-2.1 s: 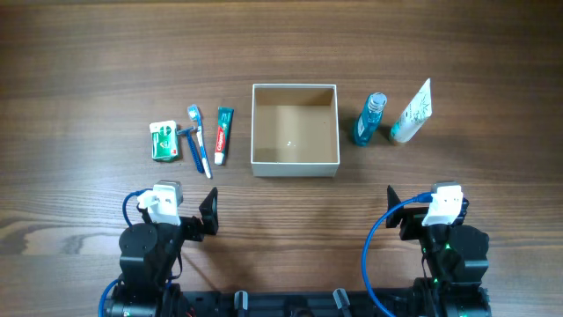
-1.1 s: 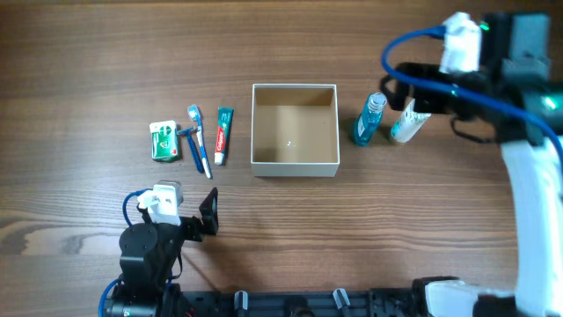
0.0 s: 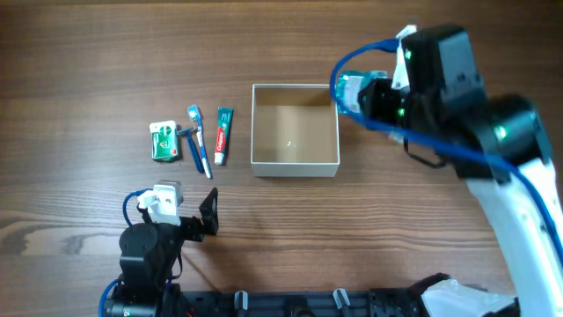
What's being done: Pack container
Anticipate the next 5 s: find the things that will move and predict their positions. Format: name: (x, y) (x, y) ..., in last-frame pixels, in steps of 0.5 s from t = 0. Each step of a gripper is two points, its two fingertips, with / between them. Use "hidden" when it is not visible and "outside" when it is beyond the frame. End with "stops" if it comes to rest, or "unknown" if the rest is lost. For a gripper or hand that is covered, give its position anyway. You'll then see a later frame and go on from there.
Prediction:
blue mouthwash bottle: (364, 92) (331, 101) (325, 103) (325, 103) (325, 103) hidden (326, 100) stops
white lotion tube: (413, 115) (413, 115) (413, 115) (397, 120) (357, 131) (330, 121) stops
green soap pack: (164, 141) (164, 141) (164, 141) (164, 141) (164, 141) (164, 141) (164, 141) (164, 141) (164, 141) (162, 142) (212, 126)
robot's left gripper: (172, 185)/(215, 190) (172, 185)/(215, 190) (172, 185)/(215, 190) (172, 185)/(215, 190) (171, 185)/(215, 190) (172, 185)/(215, 190) (171, 185)/(215, 190) (184, 184)/(225, 192) (138, 147)/(181, 135) (140, 145)/(179, 139) (153, 142)/(171, 139)
robot's right gripper: (365, 99)/(382, 100) (314, 109)/(328, 108) (349, 70)/(402, 72) (423, 107)/(425, 108) (369, 132)/(372, 132) (337, 115)/(340, 115) (363, 83)/(419, 86) (444, 63)/(483, 95) stops

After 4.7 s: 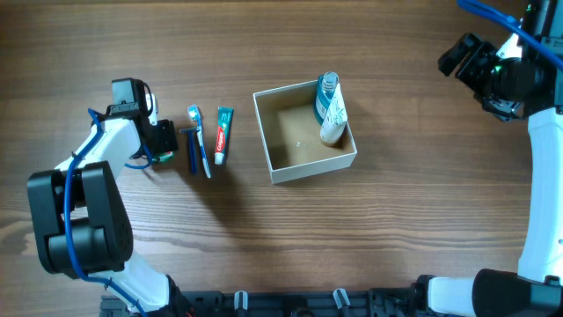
green soap pack: (161, 143) (247, 116) (283, 126) (288, 138) stops
blue razor: (191, 150) hidden (191, 150) (191, 150) (191, 149) (192, 150) (191, 156) (292, 134) (301, 136) (311, 138) (311, 138)
blue and white toothbrush: (201, 141) (201, 141) (201, 141) (201, 141) (201, 141) (202, 141) (203, 142) (203, 142) (204, 141) (205, 141) (259, 106)
robot's left gripper: (145, 146)/(172, 142) (200, 105)/(219, 103) (285, 128)/(312, 124) (211, 101)/(259, 101) (169, 149)/(197, 142) (184, 140)/(198, 137) (191, 146)/(191, 146) (290, 117)/(299, 116) (184, 116)/(214, 109) (203, 136)/(205, 135) (246, 97)/(246, 97)

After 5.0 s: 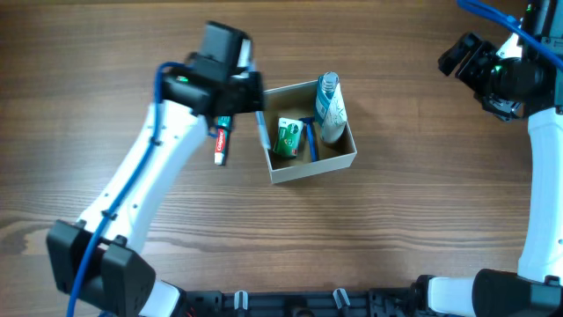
blue mouthwash bottle: (326, 100) (326, 100) (326, 100) (326, 100) (324, 100) (289, 112) stops
green soap pack: (288, 138) (288, 138) (288, 138) (288, 138) (286, 138) (279, 139) stops
blue and white toothbrush: (259, 106) (286, 130) (285, 131) (285, 131) (284, 132) (276, 137) stops
Colgate toothpaste tube: (223, 136) hidden hidden (240, 127) (281, 118) (296, 140) stops
robot's left gripper: (246, 97)/(246, 97) (273, 123)/(298, 123) (200, 131)/(229, 131) (219, 145)/(219, 145) (284, 126)/(290, 125) (211, 113)/(264, 114) (157, 111)/(208, 110) (174, 186)/(216, 189) stops
robot's right gripper: (443, 63)/(482, 95) (443, 63)/(482, 95) (443, 63)/(482, 95) (443, 63)/(482, 95) (443, 63)/(482, 95) (443, 63)/(482, 95) (443, 63)/(482, 95) (442, 63)/(482, 95) (442, 63)/(482, 95) (451, 68)/(509, 81) (391, 180)/(435, 180)

